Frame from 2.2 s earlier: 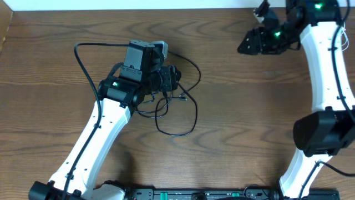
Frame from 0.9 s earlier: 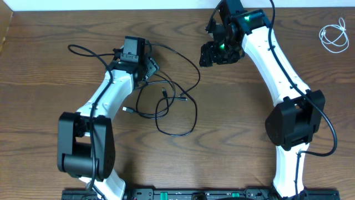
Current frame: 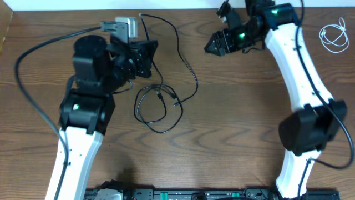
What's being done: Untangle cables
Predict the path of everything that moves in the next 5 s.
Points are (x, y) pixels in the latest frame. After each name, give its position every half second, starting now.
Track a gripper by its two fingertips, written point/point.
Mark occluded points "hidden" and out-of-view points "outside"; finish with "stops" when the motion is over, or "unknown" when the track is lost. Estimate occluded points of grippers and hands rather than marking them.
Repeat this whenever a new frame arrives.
long black cable: (171, 61) (170, 55) (170, 55) (196, 49) (277, 38) (334, 75) (345, 89) (342, 82) (338, 84) hidden (338, 81)
robot's left gripper: (155, 40)/(156, 40) (151, 15)/(152, 15) (155, 18)/(156, 18) (160, 35)/(166, 36) (164, 58)/(174, 56) (159, 65)/(170, 64) (159, 68)/(170, 67) (159, 69)/(170, 68) (159, 69)/(170, 68) (131, 76)/(145, 75) (88, 95)/(104, 87)
robot's right gripper: (206, 49)/(218, 45) (201, 46)/(213, 37) (178, 46)/(184, 30) (202, 20)/(202, 20) outside outside outside outside outside (288, 24)/(307, 25) (178, 67)/(195, 55)

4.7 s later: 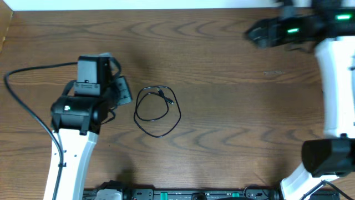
black USB cable: (157, 110) (157, 110) (157, 110) (161, 105) (169, 97) (200, 77) (271, 63) (334, 105) (345, 112) (343, 112) (343, 114)
robot's left gripper: (115, 88)/(130, 85) (85, 96)/(104, 87) (85, 98)/(104, 88) (85, 99)/(105, 88) (91, 98)/(110, 88) (95, 97)/(114, 87) (97, 94)/(115, 84) (99, 92)/(118, 82) (120, 84)/(139, 78) (127, 81)/(146, 75) (127, 80)/(146, 75)
robot's right gripper: (250, 33)/(269, 30) (166, 83)/(182, 70) (158, 100)/(171, 87) (165, 98)/(176, 90) (187, 92)/(187, 92) (227, 68)/(227, 68) (351, 33)/(351, 33) outside outside outside outside

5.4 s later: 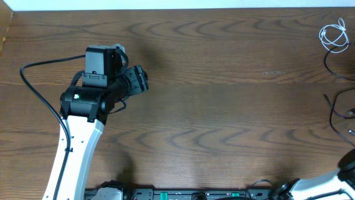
robot's left gripper: (127, 81)/(146, 75) (123, 90)/(150, 83) (122, 90)/(150, 83) (123, 90)/(150, 83) (123, 90)/(150, 83) (123, 91)/(150, 83) (123, 91)/(150, 83) (123, 91)/(150, 83) (121, 90)/(149, 82) (112, 72)/(144, 75) (110, 101)/(141, 106)
robot's right gripper: outside (275, 54)/(306, 54) (274, 67)/(308, 69) (277, 82)/(312, 85) (278, 86)/(316, 80) (275, 101)/(310, 99) (267, 111)/(298, 110) stops

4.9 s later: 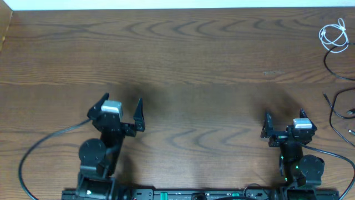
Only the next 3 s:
robot's left gripper: (110, 95)/(141, 100) (113, 109)/(142, 114) stops

